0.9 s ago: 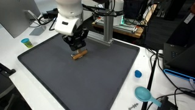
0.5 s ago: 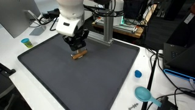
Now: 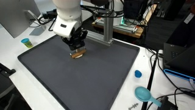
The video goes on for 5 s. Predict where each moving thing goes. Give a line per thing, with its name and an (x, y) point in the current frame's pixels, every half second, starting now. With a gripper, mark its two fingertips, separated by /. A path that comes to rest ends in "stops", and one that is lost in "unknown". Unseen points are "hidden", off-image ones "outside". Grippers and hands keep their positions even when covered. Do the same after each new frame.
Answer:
wooden dough roller: (78, 50) (77, 49) (76, 48) (76, 46) (78, 38) (82, 28) (84, 25) (88, 17) (92, 12) (55, 15) (79, 17)
gripper: (74, 45)/(80, 43) (72, 46)/(79, 44) (71, 45)/(77, 43) (70, 44)/(77, 42) (70, 31)/(77, 30) (75, 15)/(81, 15) (76, 14)/(83, 14) (82, 2)/(88, 2) outside (91, 2)/(97, 2) (91, 6)/(97, 6)

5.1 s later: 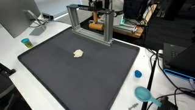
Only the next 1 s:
gripper: (91, 6)/(97, 6) (93, 4)/(98, 4) (92, 0)/(101, 1)

